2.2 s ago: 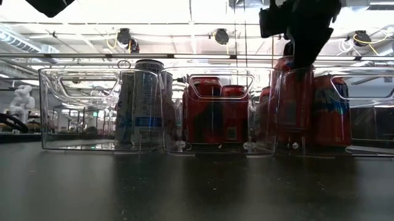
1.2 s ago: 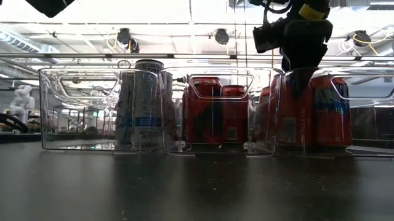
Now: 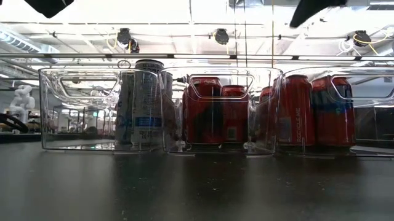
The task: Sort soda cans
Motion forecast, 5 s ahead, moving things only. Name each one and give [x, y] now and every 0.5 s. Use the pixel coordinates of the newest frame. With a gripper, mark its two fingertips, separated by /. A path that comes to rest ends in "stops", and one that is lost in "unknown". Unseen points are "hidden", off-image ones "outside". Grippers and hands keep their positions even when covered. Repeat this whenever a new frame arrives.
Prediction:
robot's left gripper: [63, 9]/outside [82, 9]/outside outside outside outside outside outside outside outside outside outside
robot's right gripper: outside/[292, 30] outside outside outside outside outside outside outside outside outside outside

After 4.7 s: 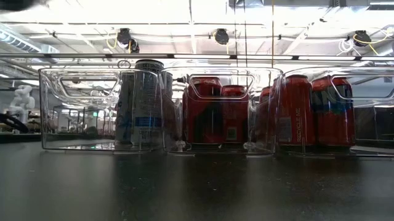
red and black cola can: hidden hidden [225, 24] [230, 75] [227, 106] [236, 111] stops
red and black cola can: [204, 112] [204, 112] [204, 112] [204, 112] [195, 110] [199, 112] stops
robot's left gripper: outside outside [228, 31]/[238, 5] [233, 78]/[244, 65] [227, 105]/[239, 99] [235, 103]/[250, 97] [231, 99]/[247, 89] [217, 52]/[236, 27] outside outside outside
robot's right gripper: outside outside outside outside outside outside outside outside outside outside outside/[352, 64]

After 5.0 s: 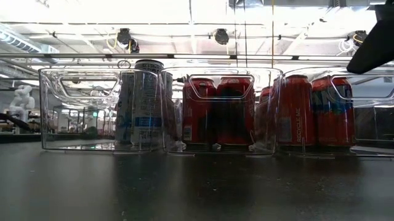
slim white and blue can: hidden hidden hidden hidden hidden hidden hidden hidden hidden [67, 15] [86, 40]
robot's left gripper: outside outside outside outside outside outside outside outside outside outside [86, 27]/[85, 9]
robot's right gripper: outside/[352, 64] outside/[351, 64] outside/[349, 56] outside/[349, 55] outside/[349, 55] outside/[349, 55] outside/[348, 55] outside/[347, 55] outside/[342, 54] outside/[307, 66] [240, 34]/[284, 82]

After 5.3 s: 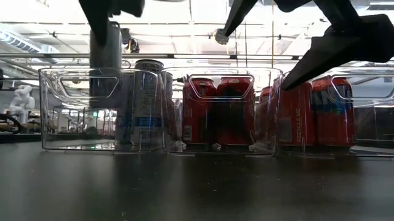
slim white and blue can: [105, 65] [116, 103] stops
robot's left gripper: [107, 55]/[103, 44] [120, 86]/[113, 80] [126, 88]/[121, 83] [126, 88]/[121, 82] [112, 66]/[111, 53] [106, 38]/[103, 14] [109, 30]/outside [109, 33]/[87, 7] [101, 36]/[77, 17] [102, 53]/[80, 40] [103, 55]/[81, 42]
robot's right gripper: [228, 33]/[280, 84] [224, 22]/[282, 79] [222, 22]/[280, 79] [222, 21]/[279, 78] [224, 16]/[276, 74] outside outside/[318, 22] outside/[333, 36] outside/[326, 30] outside/[327, 32] [354, 7]/[328, 43]

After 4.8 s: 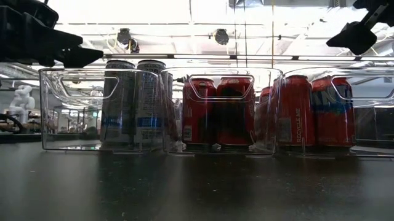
robot's right gripper: [355, 6]/[329, 43] [351, 14]/[324, 48] [339, 38]/[316, 69] [329, 27]/[307, 55] [329, 39]/[304, 62] stops

